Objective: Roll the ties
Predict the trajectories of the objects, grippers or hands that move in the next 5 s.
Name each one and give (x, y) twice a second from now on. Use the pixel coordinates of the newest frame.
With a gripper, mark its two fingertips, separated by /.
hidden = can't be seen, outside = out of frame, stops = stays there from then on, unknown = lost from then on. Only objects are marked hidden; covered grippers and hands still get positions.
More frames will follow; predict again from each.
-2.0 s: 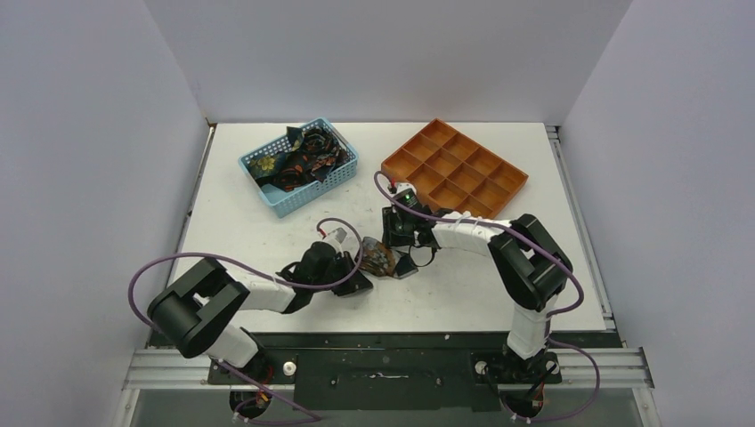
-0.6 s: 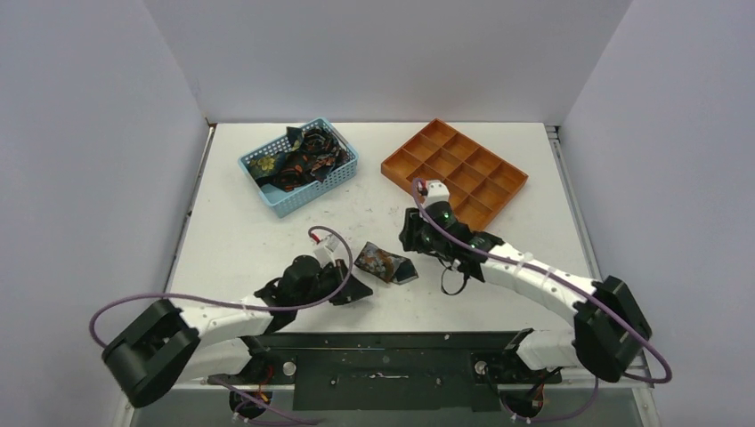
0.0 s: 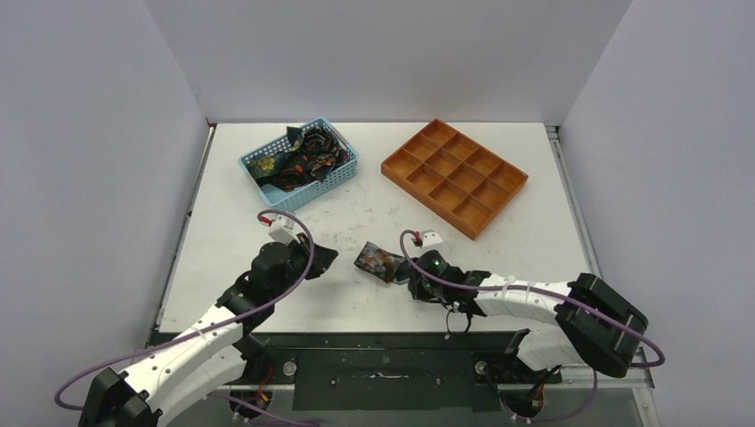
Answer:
rolled dark patterned tie: (383, 263) (380, 260) (379, 259) (378, 259) (377, 259) (377, 258) (376, 257) (376, 256) (372, 252) (364, 245) (342, 250)
robot's left gripper: (337, 251)/(337, 251) (334, 255)/(334, 255) (327, 259)/(337, 254) (323, 260)/(340, 250) (332, 269)/(351, 257) (345, 263)/(363, 252) (359, 263)/(374, 252) (370, 264)/(377, 257) (373, 261)/(375, 260) (363, 249)/(364, 249) (337, 255)/(339, 255)
robot's right gripper: (409, 286)/(413, 285) (412, 257)/(416, 257) (397, 254)/(409, 253) (390, 260)/(402, 259) (394, 262)/(405, 260) (394, 261)/(405, 260) (392, 258)/(403, 257) (391, 257)/(401, 256) (393, 261)/(406, 260) (430, 212)/(453, 218) (445, 197)/(466, 205)

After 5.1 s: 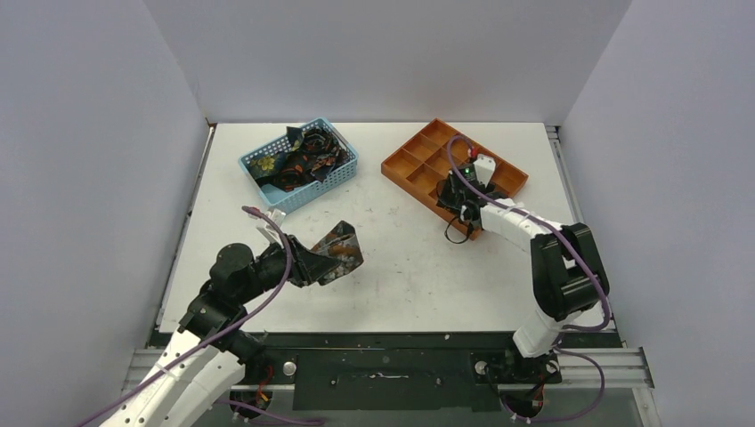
rolled dark patterned tie: (339, 251) (339, 256) (339, 256) (338, 255) (343, 258) (359, 275) (371, 278) (370, 287) (360, 288) (354, 284) (354, 284)
orange compartment tray: (454, 176) (459, 182) (468, 190) (461, 197) (433, 226) (414, 258) (413, 259) (413, 259) (412, 259) (406, 258) (406, 258)
robot's left gripper: (336, 259)/(338, 259) (338, 263)/(340, 263) (338, 263)/(341, 263) (336, 261)/(339, 261) (338, 261)/(340, 261) (356, 280)/(358, 280) (367, 283)/(368, 282) (361, 289)/(363, 288) (353, 291)/(356, 290) (347, 287)/(351, 287) (349, 286)/(353, 287)
robot's right gripper: (446, 201)/(466, 208) (463, 214)/(468, 216) (442, 190)/(464, 195) (449, 211)/(456, 212) (421, 259)/(424, 259) (411, 285)/(437, 285) (426, 263)/(452, 266) (425, 267)/(451, 269) (426, 273)/(451, 275) (421, 284)/(445, 284) (419, 283)/(442, 284)

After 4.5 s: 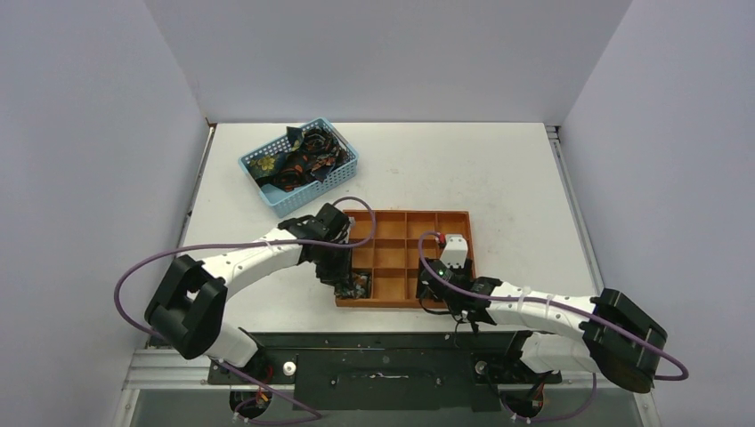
robot's left gripper: (347, 287)/(351, 287) (349, 286)/(353, 287) (358, 285)/(362, 286) (358, 285)/(368, 286) (348, 279)/(374, 283) (342, 268)/(365, 270) (356, 276)/(365, 277) (352, 271)/(361, 272) (330, 263)/(361, 265) (329, 273)/(362, 277) (291, 250)/(326, 242)
robot's right gripper: (421, 283)/(445, 284) (419, 283)/(442, 284) (418, 281)/(441, 282) (417, 279)/(440, 280) (417, 282)/(441, 282) (416, 279)/(441, 279) (415, 280)/(440, 280) (415, 280)/(440, 280) (413, 277)/(438, 277) (413, 277)/(438, 276) (420, 242)/(450, 242)

